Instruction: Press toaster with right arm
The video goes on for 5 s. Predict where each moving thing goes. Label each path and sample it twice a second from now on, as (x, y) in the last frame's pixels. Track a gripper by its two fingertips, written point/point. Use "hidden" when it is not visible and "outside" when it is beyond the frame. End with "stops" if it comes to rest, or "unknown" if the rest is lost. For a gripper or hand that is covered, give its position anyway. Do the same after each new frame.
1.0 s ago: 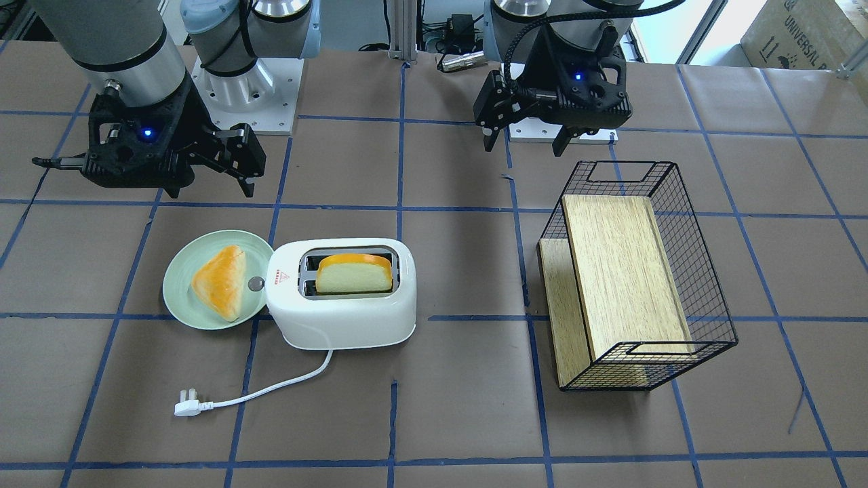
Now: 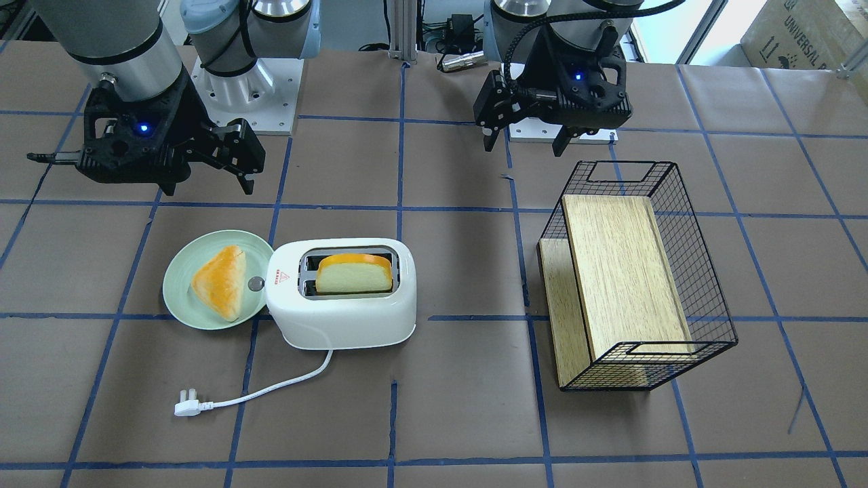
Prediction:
left gripper: (248, 192)/(168, 194) (261, 194)/(183, 199) (261, 196)/(202, 208) (256, 213)/(213, 224) (250, 232)/(224, 240) (245, 252)/(234, 256) (247, 263)/(240, 266) (251, 272)/(245, 275) (254, 280)/(249, 283) (256, 286)/(250, 289) (257, 291)/(251, 294)

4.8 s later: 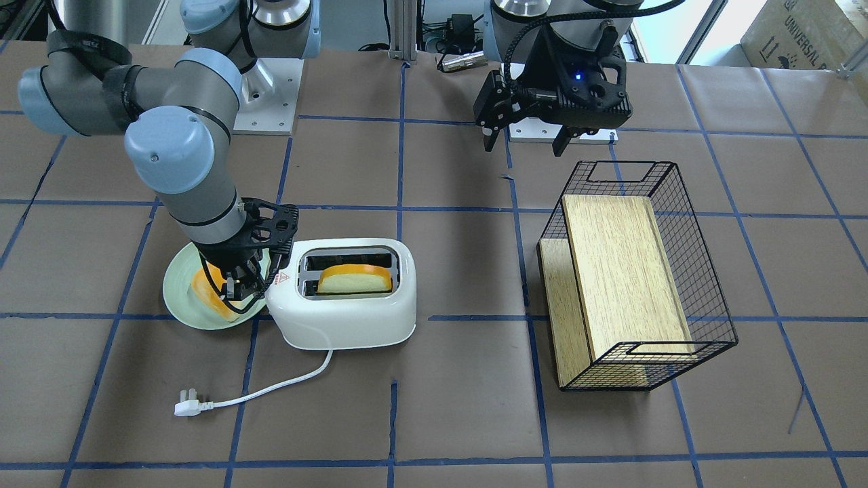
left gripper: (256, 289)/(251, 291) (257, 294)/(252, 296) (258, 297)/(252, 300) (258, 298)/(252, 301) (253, 293)/(248, 296) (244, 283)/(238, 286) (235, 272)/(229, 275) (232, 242)/(225, 244) (230, 204)/(222, 207) (236, 191)/(207, 193) (248, 195)/(183, 196)

